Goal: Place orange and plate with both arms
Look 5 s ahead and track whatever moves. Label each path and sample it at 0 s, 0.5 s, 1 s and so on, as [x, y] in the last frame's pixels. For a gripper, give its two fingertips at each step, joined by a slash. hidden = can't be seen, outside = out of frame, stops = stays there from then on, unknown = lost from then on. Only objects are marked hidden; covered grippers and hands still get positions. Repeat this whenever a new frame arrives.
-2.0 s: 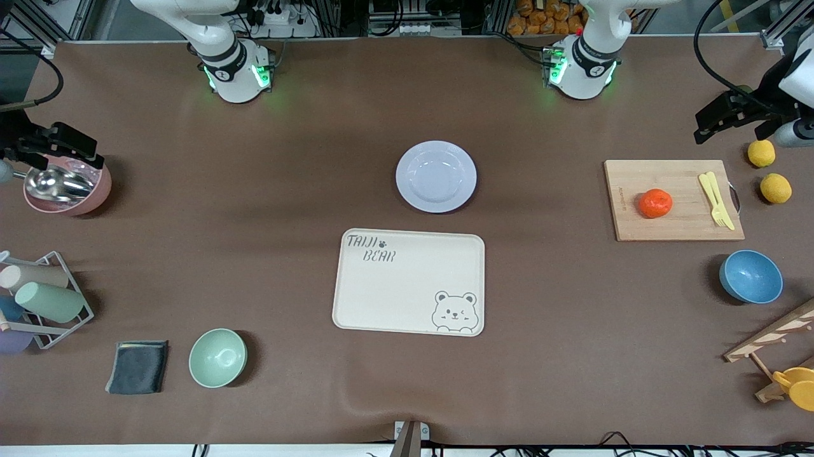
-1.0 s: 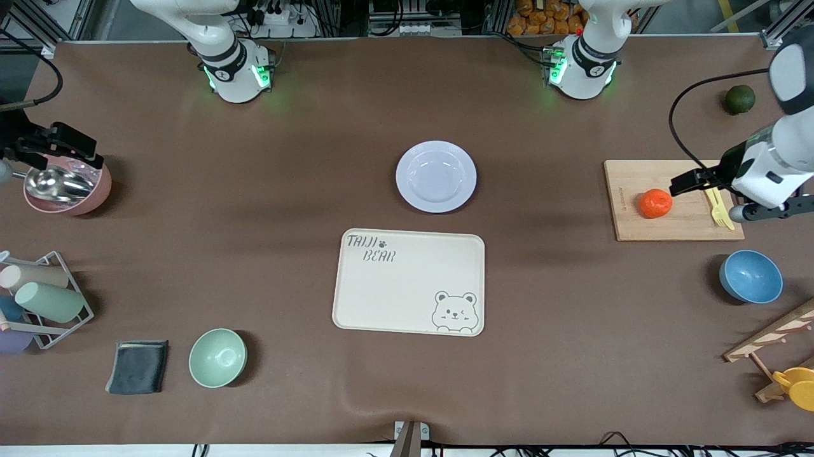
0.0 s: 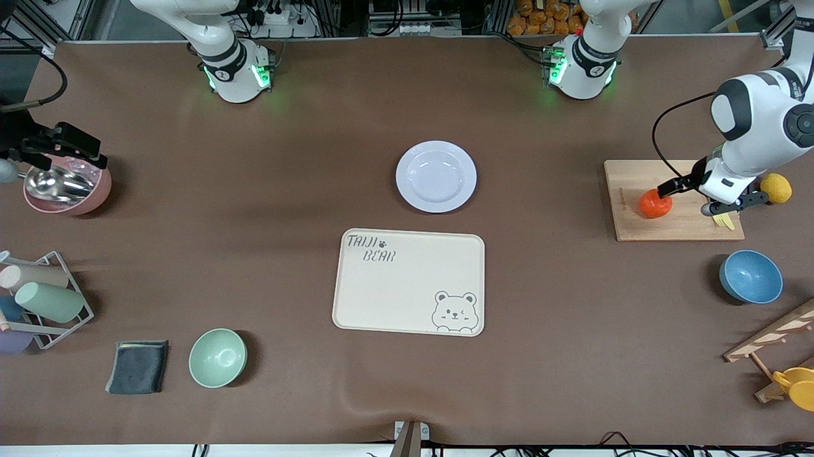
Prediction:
orange: [655, 203] [655, 203] [655, 203] [655, 203] [654, 203] [651, 204] [647, 217] [643, 216] [625, 208] [578, 196] [533, 181]
robot's left gripper: [662, 195]/[695, 187] [655, 205]/[686, 197] [651, 206]/[682, 198] [647, 207]/[678, 199] [641, 209]/[672, 202] [640, 209]/[664, 204] [632, 220]/[657, 217] [632, 217]/[660, 214] [609, 211]/[641, 207] [565, 198]/[596, 192] [522, 185]/[552, 178]
robot's right gripper: [53, 166]/[104, 164] [77, 171]/[128, 167] [101, 179]/[151, 173] [115, 183]/[163, 176] [117, 183]/[165, 176] [118, 184]/[166, 176] [129, 187]/[177, 178] [140, 192]/[187, 183] [155, 198]/[201, 189] [172, 200]/[218, 195] [178, 205]/[223, 204]

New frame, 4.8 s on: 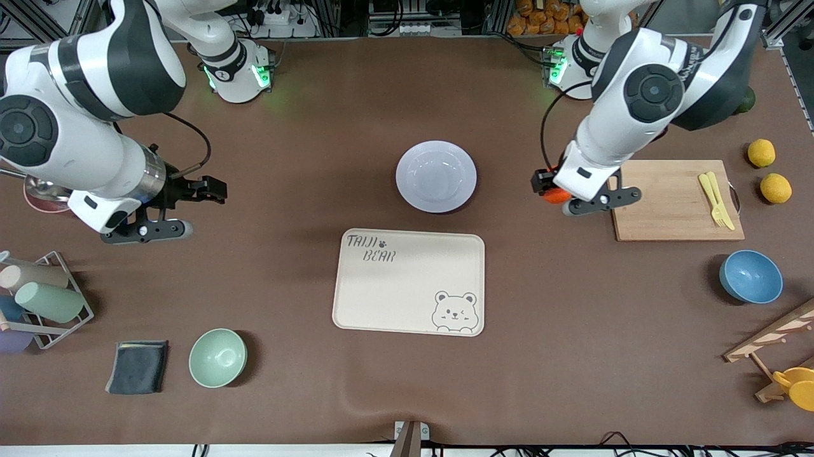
orange: [555, 189] [495, 168] [450, 154] [435, 153] [434, 159] [433, 167] stops
robot's left gripper: [541, 191]/[571, 185] [484, 171]/[513, 163] [439, 154]/[463, 143] [430, 149]/[452, 140] [431, 166]/[451, 156] [426, 175]/[446, 165] [423, 183]/[449, 169] [452, 207]/[480, 185] [534, 236]/[564, 207] [548, 229]/[585, 205] [536, 213]/[576, 194]
robot's right gripper: [175, 204]/[221, 199] [192, 208]/[237, 210] [225, 217]/[269, 221] [227, 220]/[270, 225] [251, 239]/[291, 240] [300, 221]/[335, 216] [321, 206]/[351, 202] [334, 191]/[357, 187] [363, 172]/[381, 167] [376, 173]/[394, 170] [386, 169]/[404, 166]

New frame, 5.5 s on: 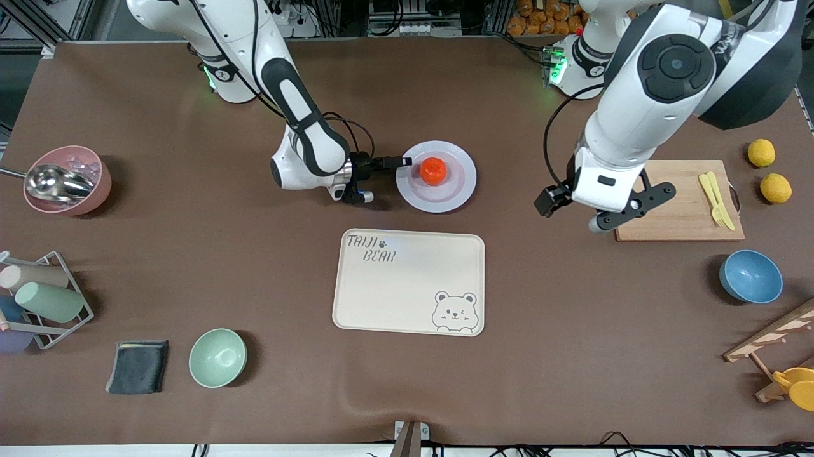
orange: [432, 170] [432, 170] [432, 170] [432, 170] [438, 170] [440, 176] [437, 191] [422, 220] [419, 246] [417, 257] [415, 262]
white plate: [436, 176] [436, 176] [436, 176] [436, 176] [440, 176] [443, 182] [439, 198] [424, 227] [421, 253] [419, 264] [417, 268]
robot's left gripper: [547, 212]/[588, 192] [585, 221]/[626, 199] [669, 215]/[718, 201] [729, 180]/[779, 170] [735, 178]/[785, 167] [734, 176]/[784, 165] [740, 173]/[791, 162] [735, 173]/[786, 162] stops
robot's right gripper: [394, 163]/[411, 161] [397, 164]/[413, 163] [397, 169]/[414, 168] [403, 167]/[418, 166] [417, 162]/[420, 162] [418, 165]/[420, 164] [414, 183]/[416, 183] [401, 205]/[403, 205] [397, 234]/[399, 235] [396, 245]/[397, 245] [394, 250]/[396, 251]

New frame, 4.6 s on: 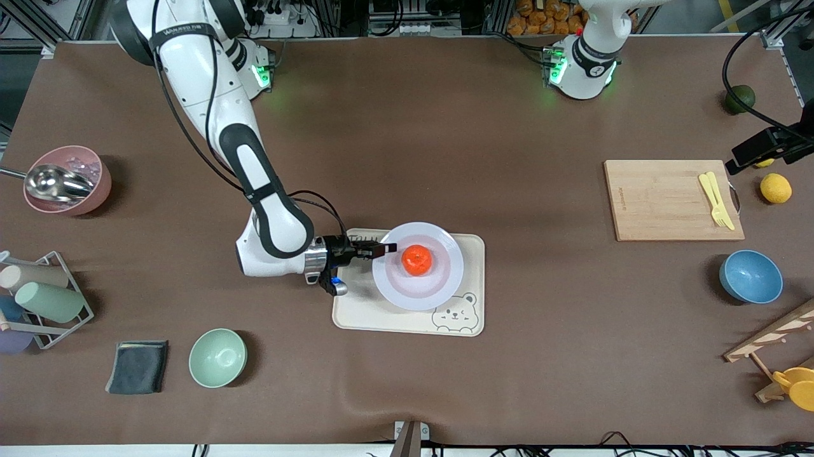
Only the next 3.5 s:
robot's left gripper: [731, 170]/[782, 159] [733, 170]/[783, 158] [731, 170]/[780, 159] [726, 172]/[776, 161] [717, 176]/[767, 167] [710, 170]/[761, 162] [696, 172]/[747, 165] [693, 173]/[744, 167]
robot's right gripper: [395, 246]/[397, 247] [394, 250]/[396, 251] [394, 249]/[396, 250] [387, 251]/[400, 253] [369, 255]/[385, 255] [341, 252]/[360, 248] [245, 244]/[271, 234] [134, 221]/[173, 209]

